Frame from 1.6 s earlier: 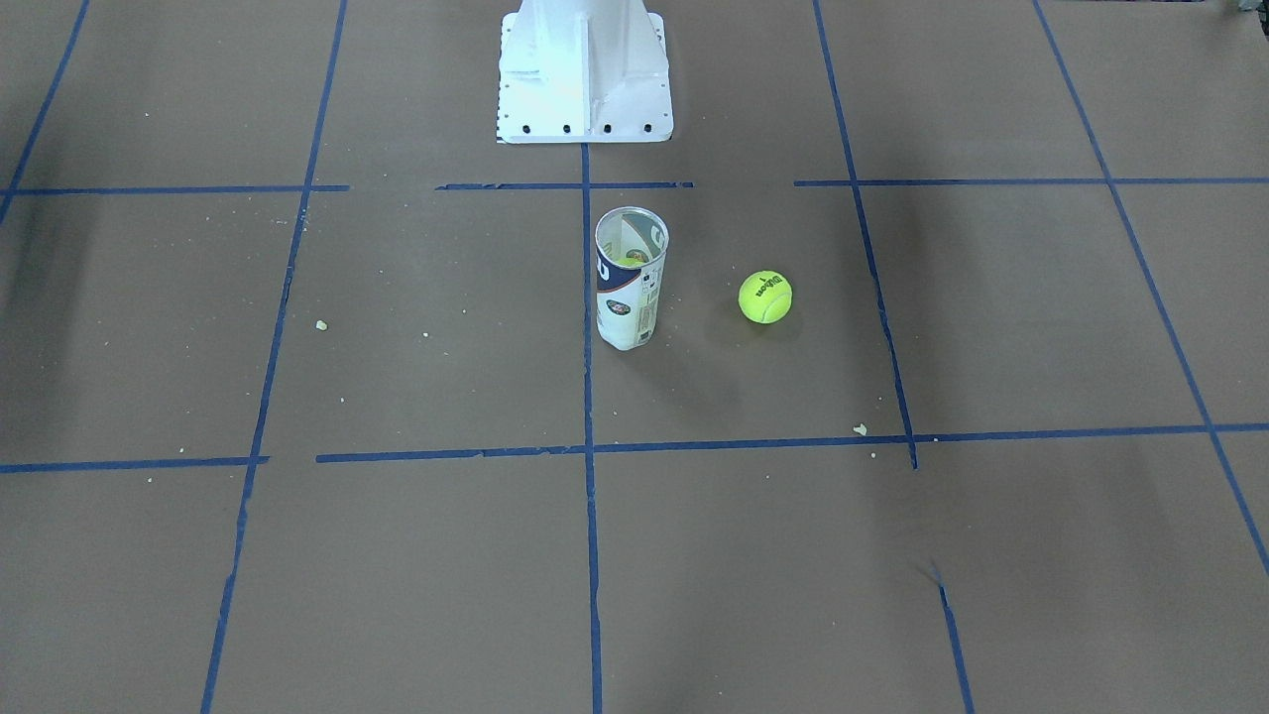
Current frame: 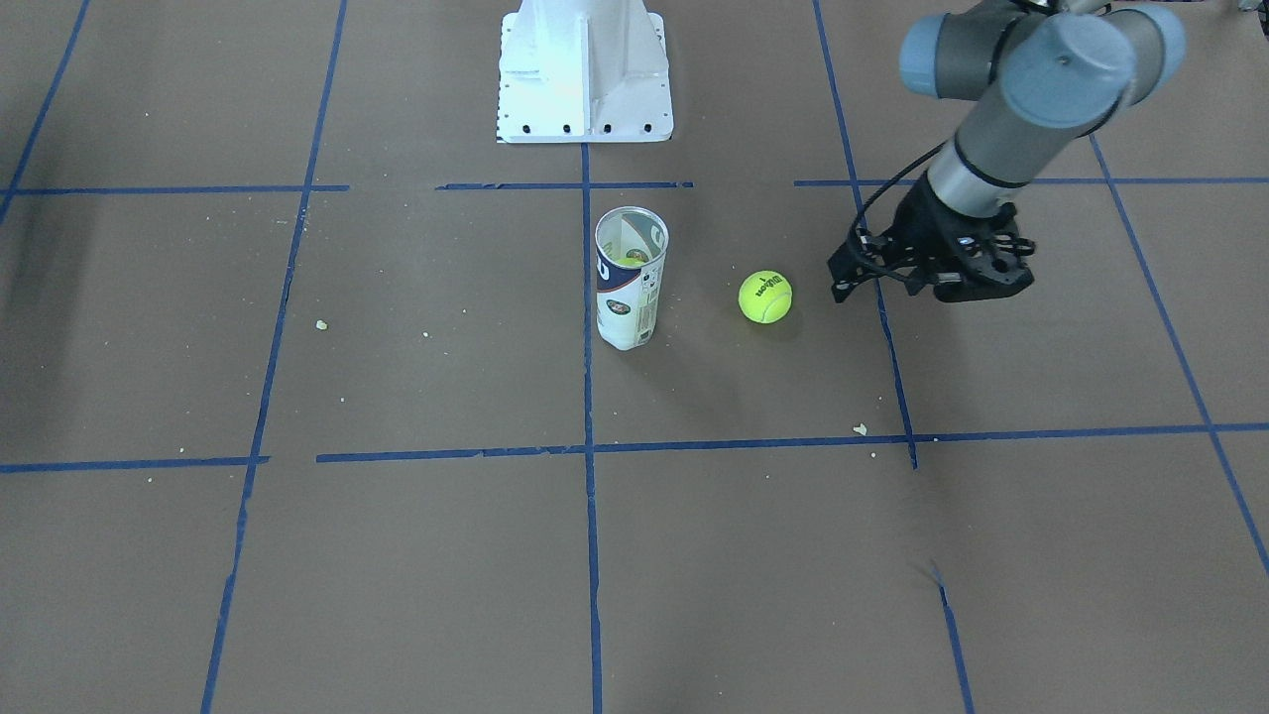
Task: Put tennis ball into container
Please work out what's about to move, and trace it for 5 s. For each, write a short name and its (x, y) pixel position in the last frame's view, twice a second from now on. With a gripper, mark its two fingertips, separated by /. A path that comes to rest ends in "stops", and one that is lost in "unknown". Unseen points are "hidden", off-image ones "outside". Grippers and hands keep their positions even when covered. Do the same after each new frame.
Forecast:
yellow tennis ball: (765, 298) (765, 298) (765, 298) (764, 293) (761, 287) (751, 276) (707, 247) (663, 218) (652, 225) (644, 232) (644, 234)
robot's left gripper: (917, 295)/(849, 301) (822, 283)/(759, 297) (800, 287)/(739, 301) (794, 295)/(734, 308) (789, 298)/(738, 309) (778, 270)/(733, 278) (746, 210)/(698, 225) (671, 214)/(628, 239) (660, 219)/(618, 247) stops

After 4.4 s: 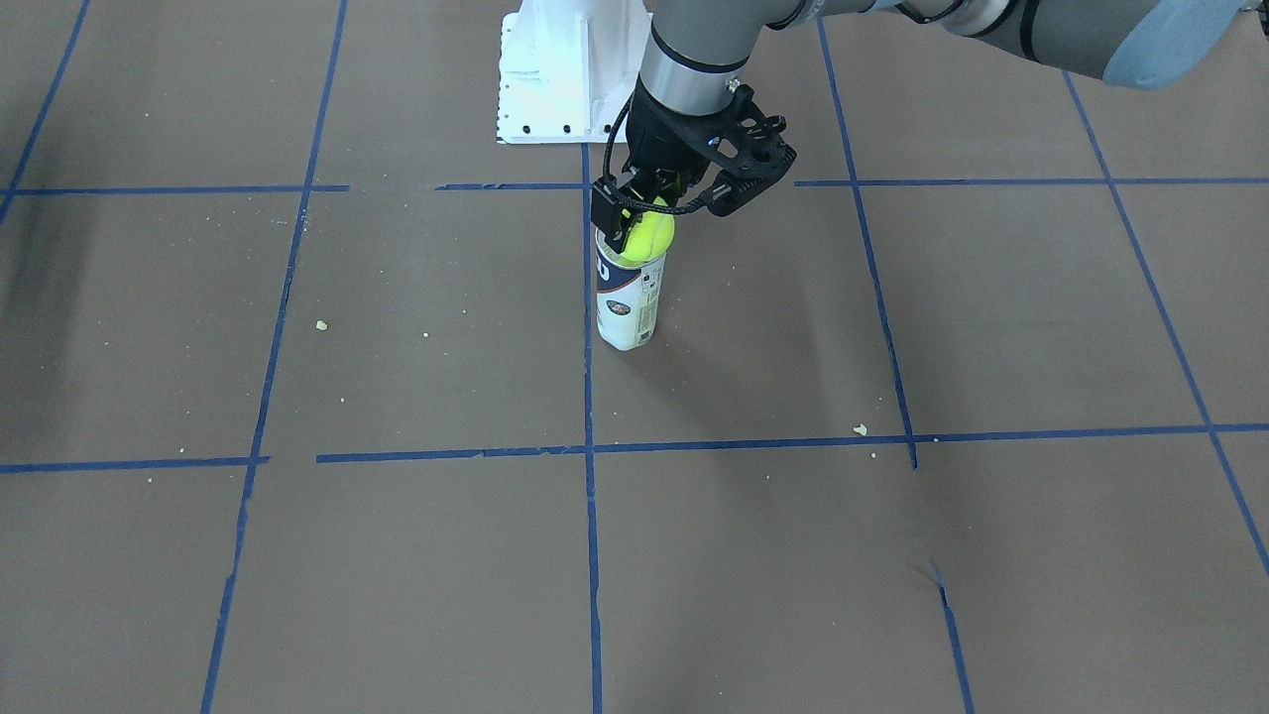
robot's left gripper: (656, 226)/(614, 254) (655, 228)/(613, 256) (657, 228)/(615, 256) (663, 218)/(609, 254) (739, 228)/(669, 254) (1035, 284)/(950, 291) outside outside outside outside outside

